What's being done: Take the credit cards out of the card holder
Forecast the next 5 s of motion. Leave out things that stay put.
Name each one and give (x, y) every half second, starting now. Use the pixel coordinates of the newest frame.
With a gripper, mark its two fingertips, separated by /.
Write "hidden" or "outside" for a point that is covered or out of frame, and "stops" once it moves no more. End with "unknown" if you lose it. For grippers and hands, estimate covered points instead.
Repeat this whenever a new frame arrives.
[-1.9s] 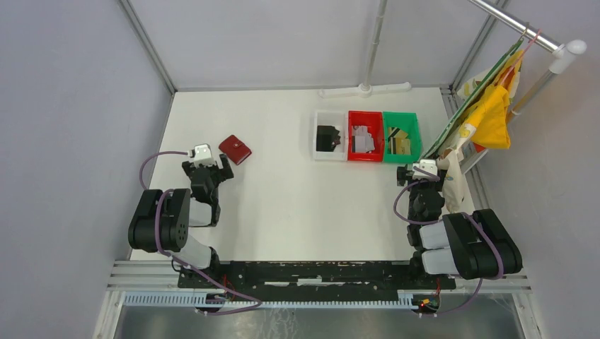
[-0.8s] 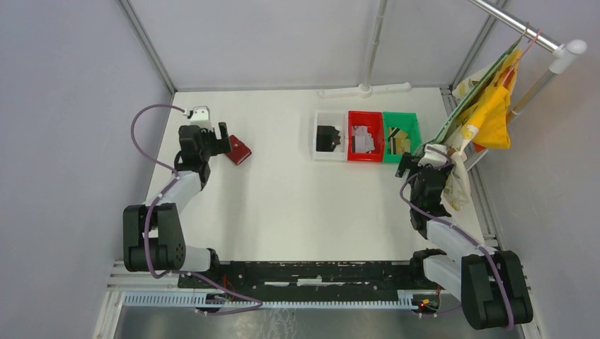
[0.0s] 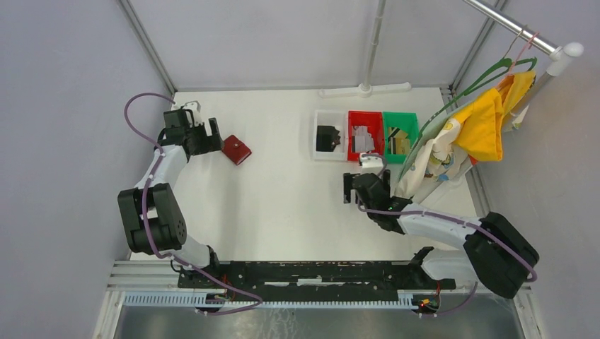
red card holder: (235, 150) (235, 150) (235, 150) (235, 150) (235, 150) (235, 150) (238, 151) (247, 162) (261, 188) (276, 213) (277, 216)
white bin with black cards: (330, 136) (330, 136) (330, 136) (330, 136) (322, 137) (305, 141) (300, 143) (296, 143) (291, 144) (285, 144) (286, 145)
red bin with silver cards: (366, 136) (366, 136) (366, 136) (366, 136) (358, 137) (340, 138) (335, 139) (332, 140) (326, 141) (320, 142) (321, 143)
green bin with gold cards: (401, 138) (401, 138) (401, 138) (401, 138) (394, 138) (375, 136) (370, 136) (367, 138) (362, 140) (356, 142) (356, 142)
robot's left gripper: (200, 148)/(223, 143) (202, 152)/(225, 147) (206, 156)/(228, 151) (207, 154)/(228, 149) (212, 148)/(227, 144) (222, 140)/(228, 139) (228, 141)/(232, 141) (235, 157)/(237, 157) (247, 175)/(249, 176) (269, 198)/(270, 199) (255, 161)/(268, 176)
robot's right gripper: (348, 187)/(374, 185) (296, 146)/(322, 141) (339, 126)/(357, 125) (347, 131)/(354, 131) (342, 132)/(348, 132) (316, 135)/(322, 135) (315, 135)/(321, 136) (312, 138)/(317, 138) (303, 139)/(309, 140) (301, 138)/(306, 139) (301, 138)/(326, 141)

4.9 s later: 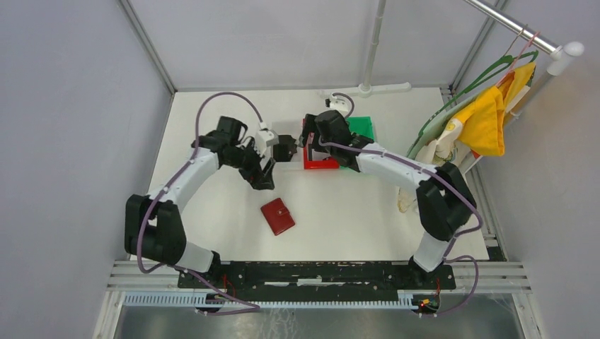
red card holder: (277, 216) (277, 216) (277, 216) (277, 216) (278, 204) (271, 180) (263, 172) (254, 171) (256, 167) (256, 175) (261, 188)
robot's left gripper: (262, 172)/(273, 186) (226, 153)/(244, 163) (221, 155)/(240, 166) (219, 150)/(239, 161) (226, 159)/(245, 168) (246, 175)/(258, 178) (251, 172)/(259, 174) (252, 167)/(257, 168) (252, 171)/(255, 172) (250, 173)/(252, 174) (255, 185)/(256, 189)
robot's right gripper: (302, 137)/(326, 141) (267, 204)/(290, 191) (266, 217)/(286, 200) (270, 221)/(291, 206) (283, 213)/(298, 202) (268, 181)/(285, 170) (258, 174)/(275, 163) (250, 183)/(266, 171) (250, 178)/(269, 165) (259, 177)/(278, 160) (263, 191)/(268, 175)

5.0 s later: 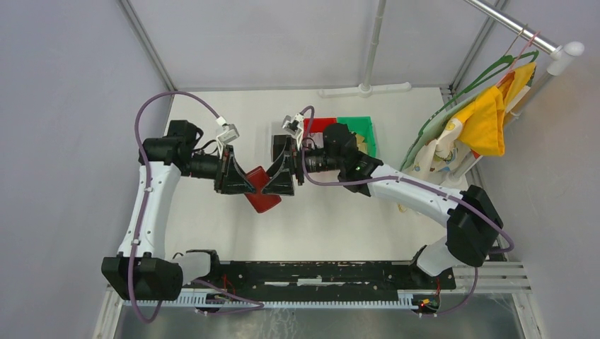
red card holder: (262, 189) (262, 192) (260, 191) (268, 179) (264, 174) (258, 170) (255, 163) (255, 161) (257, 162) stops
robot's left gripper: (255, 186)/(257, 190) (257, 190)/(258, 195) (257, 183)/(259, 201) (260, 183)/(261, 192) (262, 180)/(262, 192) (258, 179)/(259, 183) (245, 168)/(249, 171) (250, 169)/(254, 172) (253, 170)/(257, 174) stops
robot's right gripper: (262, 191)/(266, 175) (259, 187)/(260, 177) (257, 177)/(257, 176) (271, 165)/(272, 163) (270, 162)/(271, 159) (261, 156)/(270, 149) (264, 168)/(281, 164) (252, 167)/(267, 164) (261, 163)/(270, 162) (268, 160)/(268, 160) (280, 159)/(280, 159)

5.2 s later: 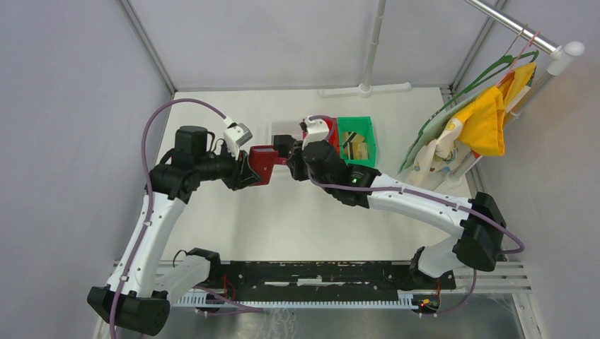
red card holder: (262, 165) (268, 173) (271, 163) (271, 147) (270, 142) (267, 146) (266, 148) (282, 163) (294, 178) (288, 184) (277, 187)
robot's left gripper: (257, 174)/(261, 178) (265, 183)/(267, 187) (270, 173)/(271, 177) (273, 157)/(274, 160) (274, 155)/(274, 158) (272, 159)/(271, 163) (271, 160)/(271, 165) (271, 159)/(271, 175) (265, 167)/(269, 192) (262, 170)/(269, 195) (260, 172)/(268, 198)
robot's right gripper: (288, 160)/(292, 160) (288, 170)/(308, 160) (303, 175)/(320, 166) (302, 164)/(312, 152) (289, 153)/(299, 140) (293, 138)/(296, 132) (290, 130)/(290, 126) (288, 129)/(288, 129) (280, 153)/(280, 153) (273, 158)/(273, 158) (257, 170)/(257, 170)

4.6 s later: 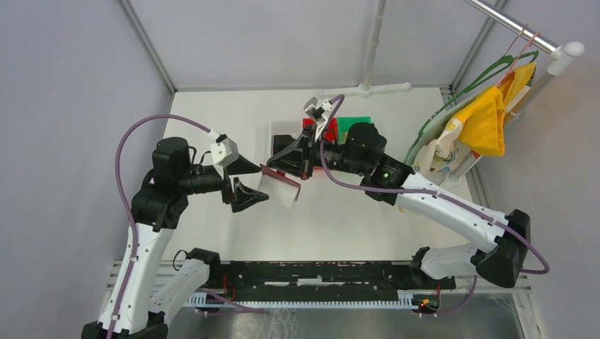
red card holder: (280, 185) (276, 188) (272, 190) (269, 189) (273, 175) (272, 174) (272, 176) (271, 176) (270, 176) (270, 178) (280, 173)
robot's left gripper: (262, 169)/(269, 195) (257, 167)/(268, 195) (268, 183)/(269, 198) (269, 186)/(269, 186) (271, 170)/(271, 170) (269, 169)/(269, 169) (268, 171)/(268, 171) (268, 172)/(268, 172) (268, 174)/(268, 174) (268, 176)/(268, 176) (263, 164)/(266, 182)
robot's right gripper: (268, 162)/(268, 162) (255, 173)/(255, 173) (252, 170)/(252, 170) (273, 182)/(277, 154) (310, 205)/(317, 170) (297, 203)/(301, 169) (292, 199)/(295, 165) (289, 194)/(291, 162) (275, 192)/(274, 158) (271, 167)/(271, 162) (284, 163)/(285, 163)

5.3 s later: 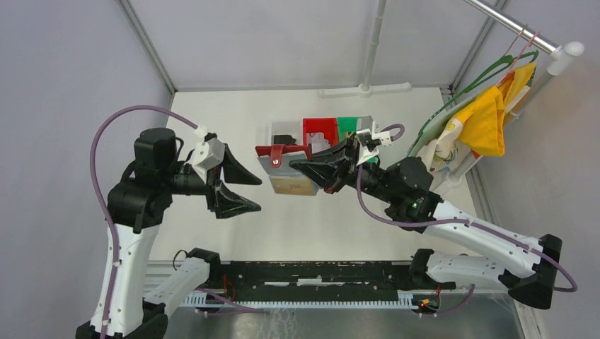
red card holder: (288, 169) (281, 173) (276, 170) (273, 172) (273, 178) (271, 191) (270, 191) (269, 192) (268, 185) (269, 174) (269, 172)
robot's left gripper: (262, 182)/(262, 205) (258, 169)/(262, 184) (253, 154)/(263, 177) (262, 166)/(265, 178) (265, 179)/(265, 179) (264, 192)/(264, 192) (263, 197)/(263, 197) (262, 199)/(262, 200) (261, 177)/(264, 209) (264, 169)/(266, 198) (264, 181)/(264, 189)
robot's right gripper: (290, 160)/(291, 159) (273, 168)/(273, 167) (271, 163)/(272, 162) (271, 163)/(271, 161) (269, 174)/(272, 156) (262, 189)/(260, 158) (272, 197)/(268, 168) (262, 197)/(262, 197) (275, 179)/(275, 179) (273, 169)/(273, 169) (275, 170)/(275, 170)

